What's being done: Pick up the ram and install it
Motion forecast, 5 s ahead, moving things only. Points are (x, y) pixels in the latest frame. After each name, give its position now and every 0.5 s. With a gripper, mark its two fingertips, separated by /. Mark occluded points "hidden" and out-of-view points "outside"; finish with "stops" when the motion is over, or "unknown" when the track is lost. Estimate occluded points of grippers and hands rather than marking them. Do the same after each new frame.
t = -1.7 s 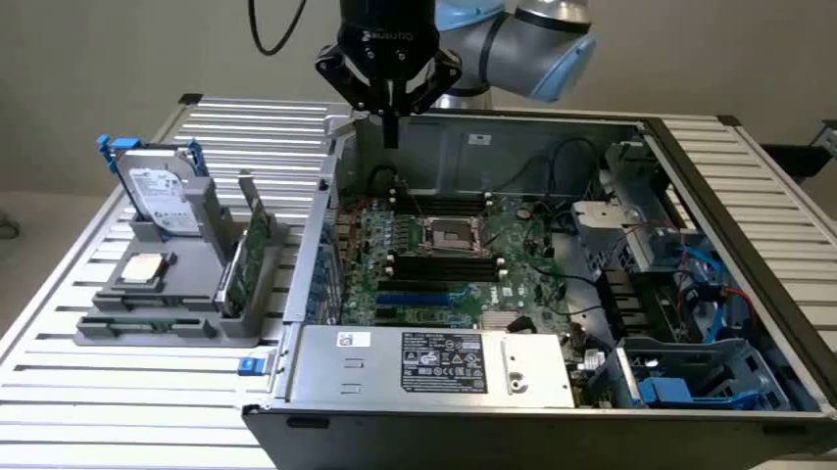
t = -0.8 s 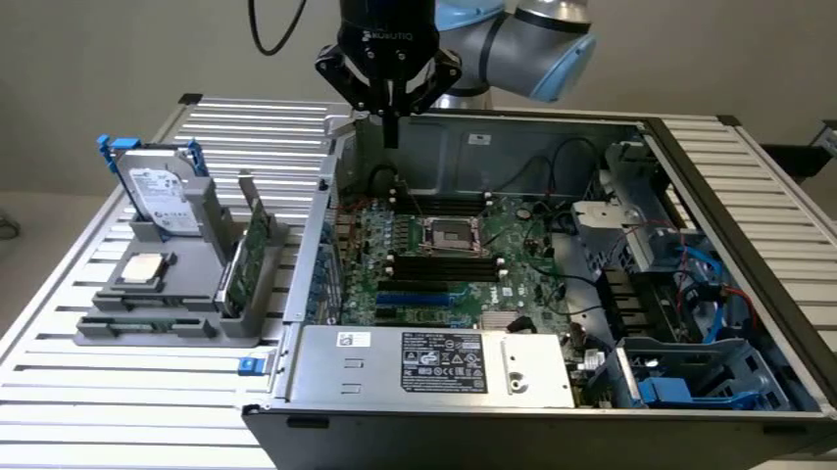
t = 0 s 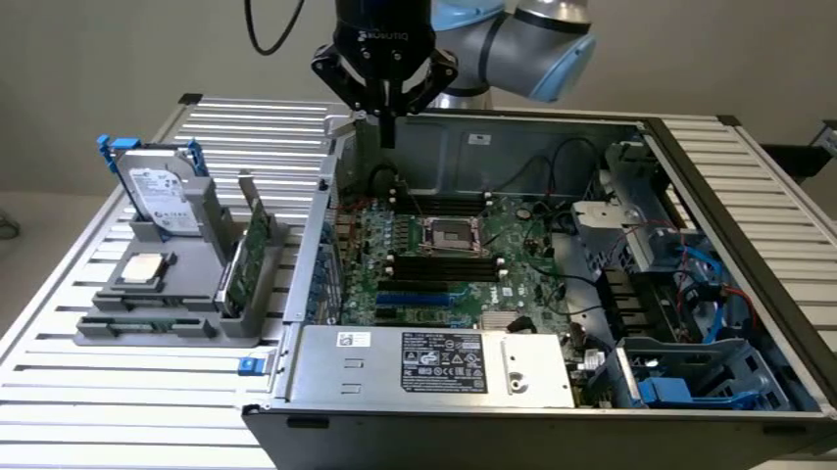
gripper: (386, 141)/(386, 141) (364, 143)/(363, 143) (341, 145)/(341, 145) (318, 148)/(318, 148) (295, 151)/(294, 151) (272, 156)/(271, 156) (248, 161)/(247, 161) (224, 167)/(224, 167) (201, 174)/(201, 174) (180, 182)/(179, 182) (166, 192)/(166, 192)

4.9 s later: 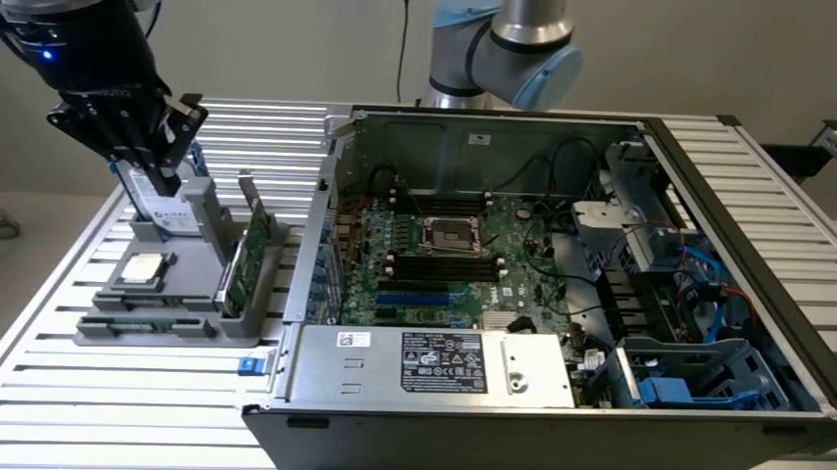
gripper: (169, 189)/(168, 189) (156, 200)/(156, 200) (144, 211)/(143, 211) (133, 222)/(132, 222) (125, 234)/(125, 233) (120, 244)/(119, 244) stops

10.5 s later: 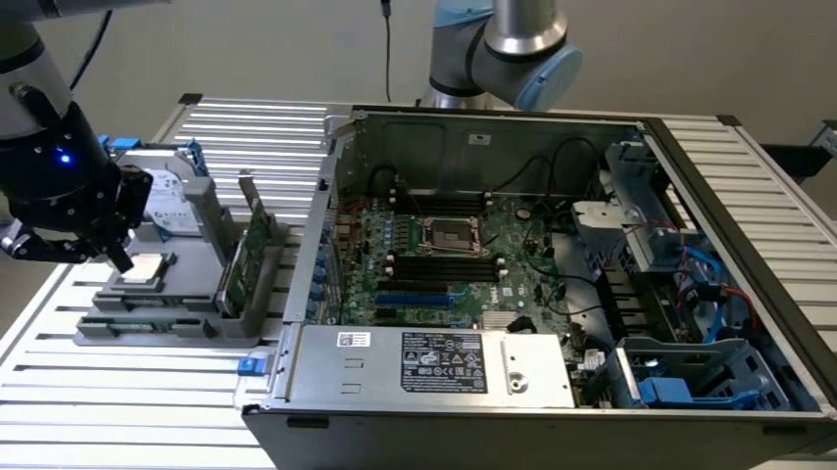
gripper: (120, 265)/(119, 266) (121, 268)/(121, 269) (122, 270)/(122, 271) (125, 272)/(125, 272) (127, 273)/(127, 274) (128, 274)/(127, 275) (128, 275)/(128, 275) (129, 269)/(123, 282) (132, 265)/(120, 290) (134, 271)/(123, 295) (137, 276)/(126, 300)

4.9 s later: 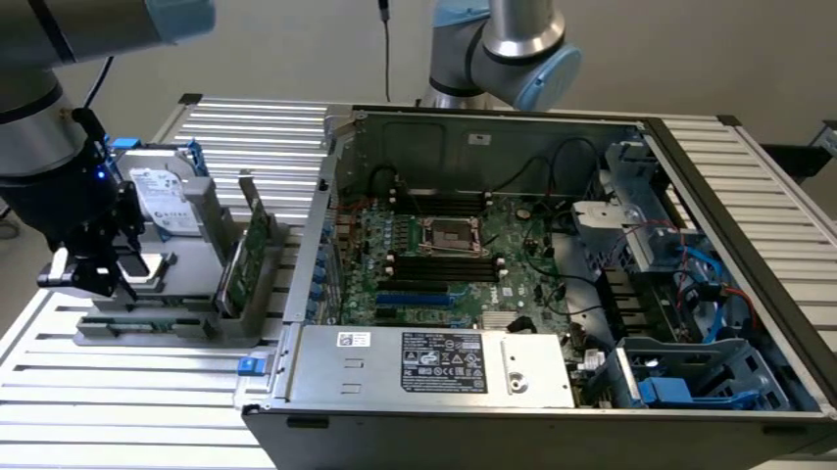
gripper: (136, 275)/(125, 299) (139, 280)/(128, 304) (142, 285)/(131, 309) (143, 290)/(133, 314) (144, 294)/(134, 318) (144, 298)/(134, 322) (145, 299)/(135, 323) (146, 302)/(135, 326) (146, 306)/(135, 330) stops

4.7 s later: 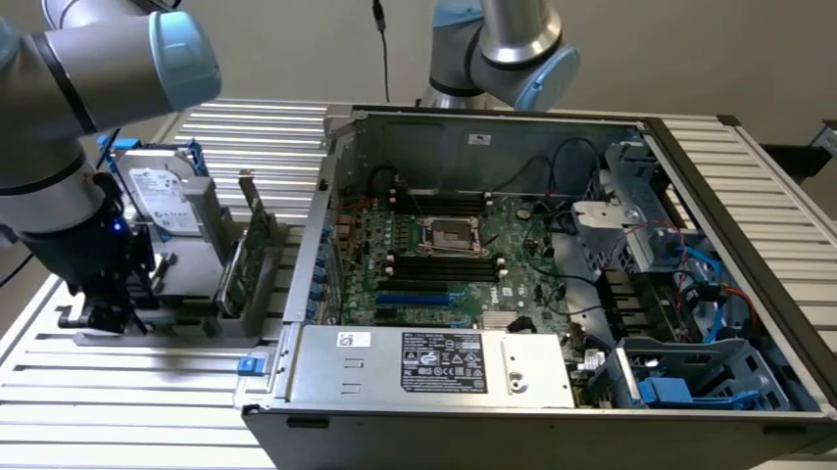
green RAM stick: (144, 325) (144, 325) (144, 325) (144, 324) (144, 324) (144, 324) (144, 324) (140, 319) (135, 313) (130, 308) (126, 303)
gripper: (146, 309)/(135, 333) (147, 312)/(136, 336) (148, 313)/(137, 337) (145, 322)/(141, 330) (144, 325)/(143, 328) (144, 325)/(143, 328) (144, 325)/(143, 328) (144, 324)/(142, 328) (140, 320)/(139, 323) (134, 311)/(132, 314) (125, 299)/(123, 303)

